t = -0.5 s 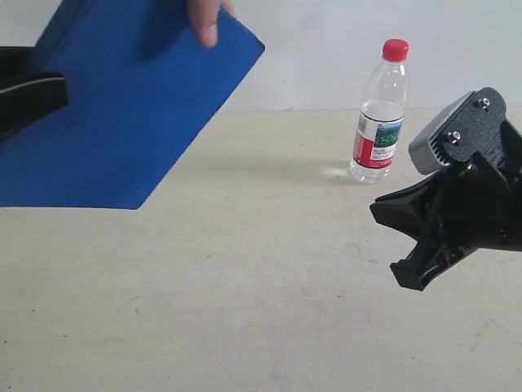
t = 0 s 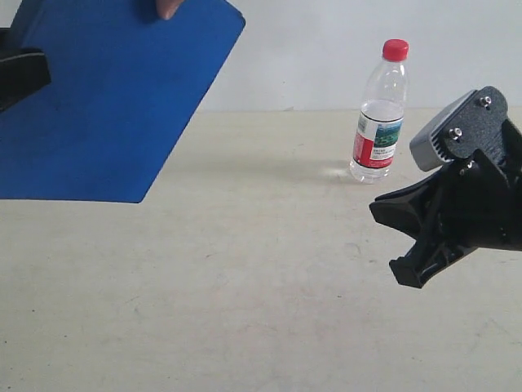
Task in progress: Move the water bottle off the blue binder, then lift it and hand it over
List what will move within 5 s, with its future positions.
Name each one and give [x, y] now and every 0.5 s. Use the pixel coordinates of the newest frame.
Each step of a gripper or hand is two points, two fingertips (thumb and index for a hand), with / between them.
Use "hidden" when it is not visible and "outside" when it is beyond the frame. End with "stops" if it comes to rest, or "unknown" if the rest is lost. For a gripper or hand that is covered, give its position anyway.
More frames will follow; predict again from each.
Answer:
blue binder: [101, 95] [162, 70] [222, 45] [271, 24] hidden [135, 38] [140, 40] [127, 19] [111, 15] [103, 34] [111, 94]
human hand: [166, 16]/[189, 2] outside outside outside outside [12, 0]/[49, 56] [12, 0]/[45, 62] outside outside outside outside
robot's left gripper: [26, 43]/[45, 61] outside outside outside outside outside stops
robot's right gripper: [375, 208]/[375, 208] [375, 208]/[375, 208] [357, 206]/[357, 206] outside outside outside outside outside outside outside outside

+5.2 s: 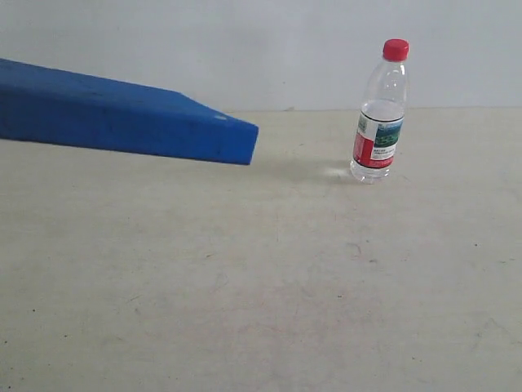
blue binder: [117, 114] [112, 95] [116, 76] [157, 55] [199, 34] [205, 43] [201, 60] [198, 77] [193, 126] [189, 183] [173, 168]
human hand: outside outside outside outside [57, 0]/[91, 29] [66, 1]/[102, 48] [78, 2]/[116, 72] [90, 3]/[129, 95] [115, 58]/[128, 142] [144, 126]/[123, 195] [136, 111]/[120, 182]

